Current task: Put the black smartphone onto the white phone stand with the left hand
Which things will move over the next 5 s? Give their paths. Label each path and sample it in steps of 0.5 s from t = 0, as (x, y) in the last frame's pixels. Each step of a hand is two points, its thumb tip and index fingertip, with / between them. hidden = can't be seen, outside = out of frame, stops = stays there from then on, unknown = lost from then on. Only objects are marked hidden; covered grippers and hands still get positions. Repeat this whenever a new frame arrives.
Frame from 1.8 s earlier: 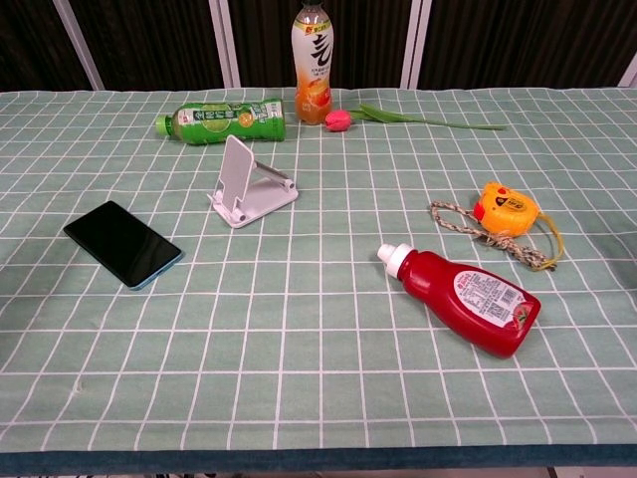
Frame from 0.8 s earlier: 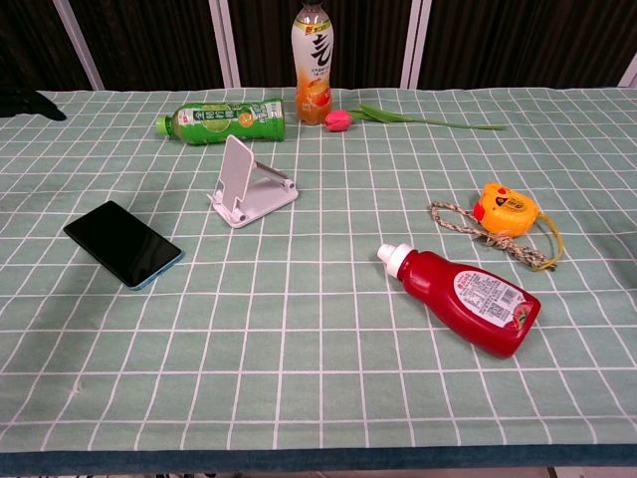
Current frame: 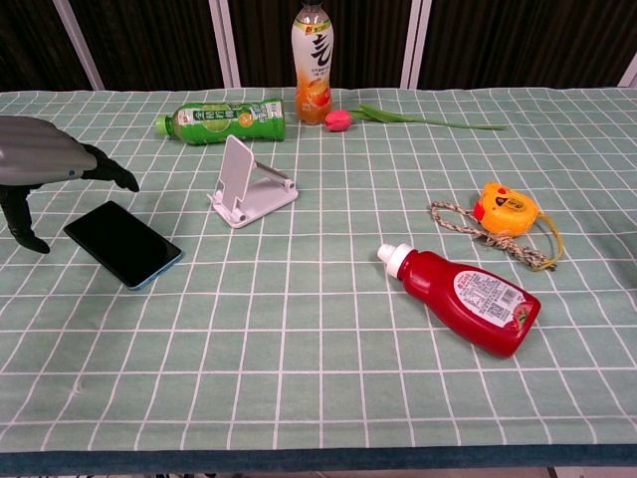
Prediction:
black smartphone: (123, 244) (123, 244) (123, 244) (123, 245) (119, 250) (116, 253) (130, 221) (160, 170) (191, 137) (211, 123) (209, 122)
left robot hand: (48, 251)/(137, 190) (66, 266)/(151, 211) (79, 270)/(158, 216) (88, 272)/(159, 220) (89, 273)/(151, 228) (87, 274)/(142, 235) (110, 248)/(151, 202) (153, 202)/(170, 150) (197, 165)/(190, 119) (225, 145)/(201, 107) (226, 141)/(199, 109)

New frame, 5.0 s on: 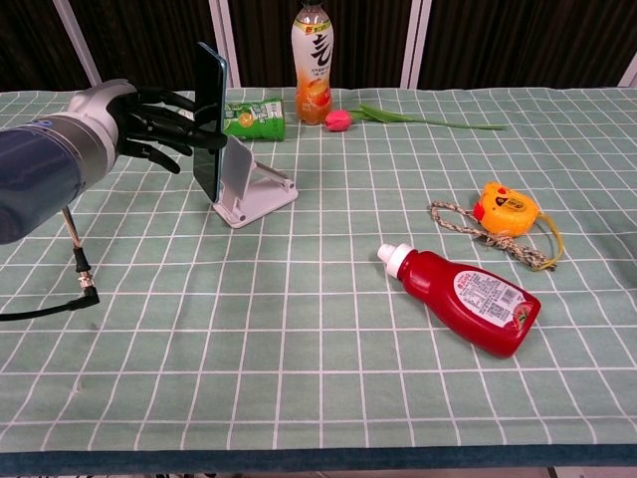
black smartphone: (209, 122) (215, 134) (220, 139) (224, 142) (226, 143) (228, 145) stops
left robot hand: (226, 141)/(199, 109) (231, 150)/(204, 119) (236, 155)/(209, 125) (240, 159)/(214, 127) (242, 159)/(216, 127) (243, 161)/(218, 129) (242, 165)/(217, 132) (238, 166)/(213, 127) (231, 165)/(202, 114) (200, 155)/(167, 88) outside

